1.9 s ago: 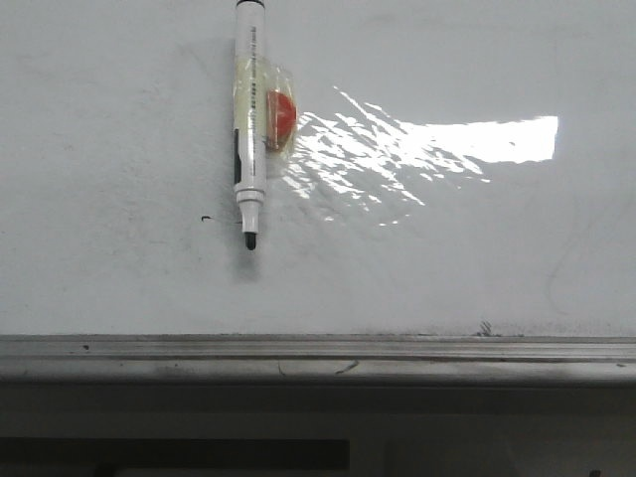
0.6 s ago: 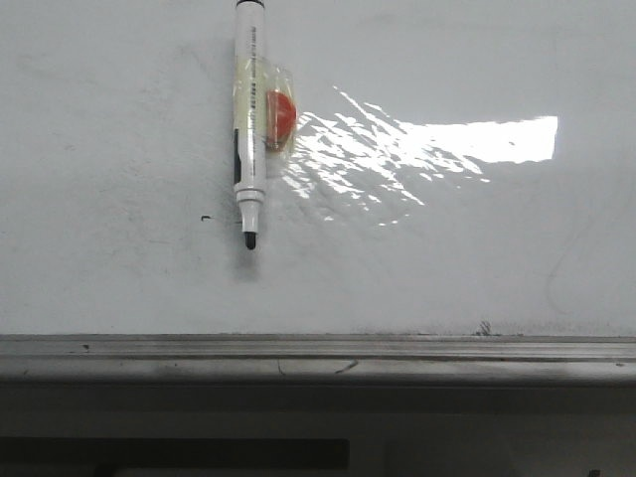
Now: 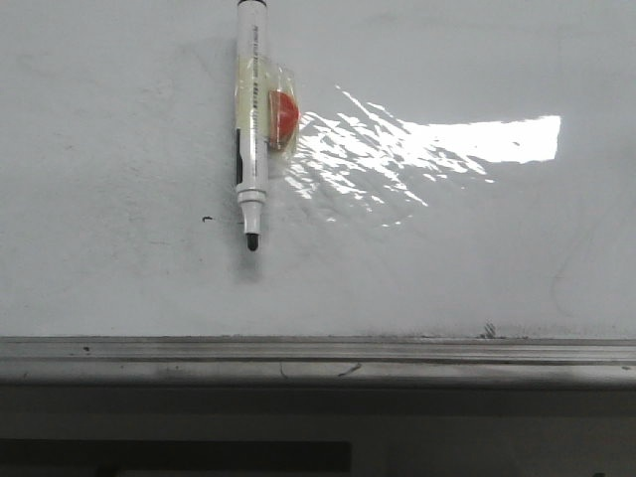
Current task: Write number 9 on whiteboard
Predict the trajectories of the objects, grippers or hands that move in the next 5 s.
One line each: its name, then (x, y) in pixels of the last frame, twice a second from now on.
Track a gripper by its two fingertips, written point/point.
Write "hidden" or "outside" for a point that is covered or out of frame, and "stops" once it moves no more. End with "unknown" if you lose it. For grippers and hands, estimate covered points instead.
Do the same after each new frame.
white marker with taped red magnet: (250, 121) (250, 121) (250, 121) (250, 121) (254, 120) (282, 113) (286, 145) (286, 145) (283, 155) (274, 195) (271, 132)
left gripper: outside outside (107, 163)/(52, 195) (242, 165)/(169, 193) (260, 189)/(214, 201) (229, 248)/(207, 194) (182, 284)/(179, 214) (182, 284)/(179, 214) (179, 293)/(176, 220) (162, 325)/(163, 250) (159, 258)/(155, 188)
right gripper: outside outside outside outside outside outside outside (214, 117)/(273, 114) (194, 124)/(261, 120) (184, 168)/(253, 158) (128, 171)/(226, 141)

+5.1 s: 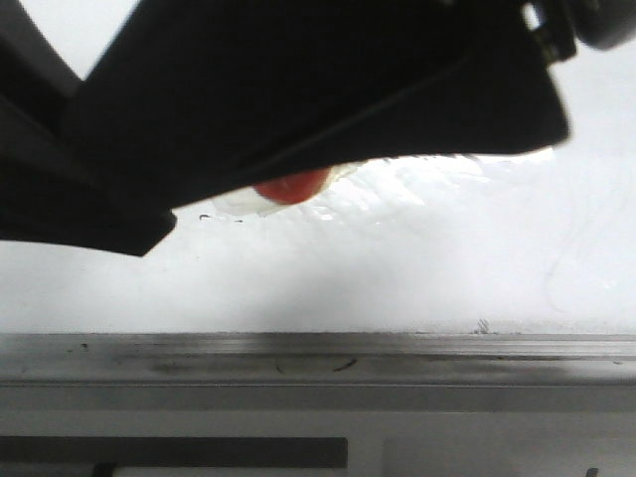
white marker with taped red magnet: (270, 113) (270, 82) (272, 75) (272, 74) (271, 75) (266, 82) (261, 96) (272, 88) hidden (556, 0) (525, 0)
left gripper: (159, 238)/(154, 171) (161, 215)/(151, 137) (163, 210)/(153, 134) (163, 207)/(153, 132) (162, 208)/(151, 132) (155, 215)/(144, 138) (148, 198)/(138, 125) (145, 58)/(120, 7) outside outside outside
right gripper: (114, 169)/(219, 134) (147, 105)/(229, 84) (194, 18)/(266, 14) (265, 78)/(313, 63) (236, 149)/(290, 116) (175, 160)/(240, 122) (209, 132)/(257, 108) (259, 96)/(301, 76) outside outside (519, 0)/(545, 0)

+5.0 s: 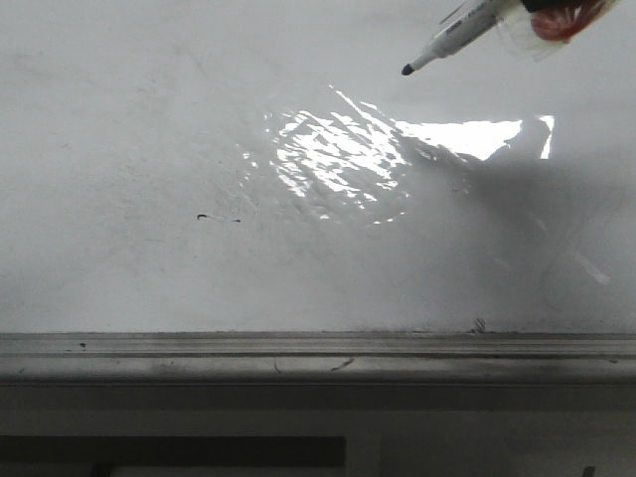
white marker with taped red magnet: (525, 0) (518, 66) (512, 70) (530, 112) (500, 142) (384, 0) (340, 8) (319, 54) (319, 98) (299, 48) (282, 66)
left gripper: outside outside outside outside outside outside (324, 193)/(297, 124) (293, 271)/(297, 218) (294, 307)/(291, 257) (311, 210)/(283, 198) (318, 181)/(289, 194)
right gripper: (519, 0)/(545, 0) (498, 81)/(528, 69) (490, 91)/(520, 75) (509, 132)/(537, 114) (542, 260)/(566, 236) outside (328, 12)/(368, 6) (309, 77)/(349, 47) (322, 153)/(353, 114) outside outside

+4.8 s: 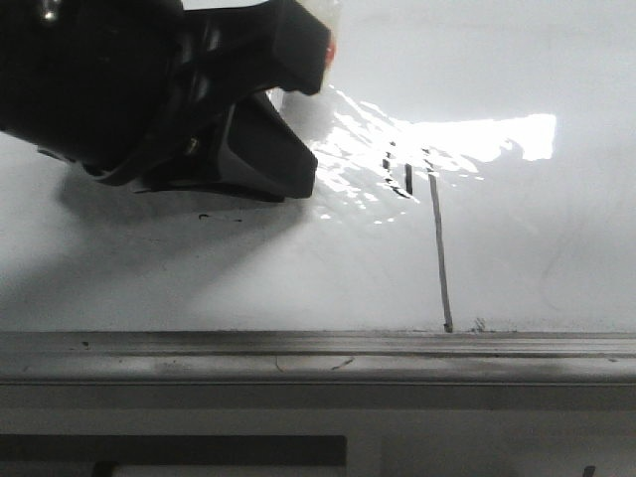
white marker with taped red magnet: (286, 62) (276, 74) (270, 78) (266, 86) (267, 111) (268, 128) (267, 129) (269, 128) (274, 127) stops
left gripper: (312, 179)/(282, 189) (327, 185)/(300, 202) (325, 191)/(299, 208) (326, 187)/(297, 207) (347, 168)/(288, 204) (368, 150)/(280, 202) (380, 138)/(276, 201) (364, 124)/(252, 199) outside outside outside

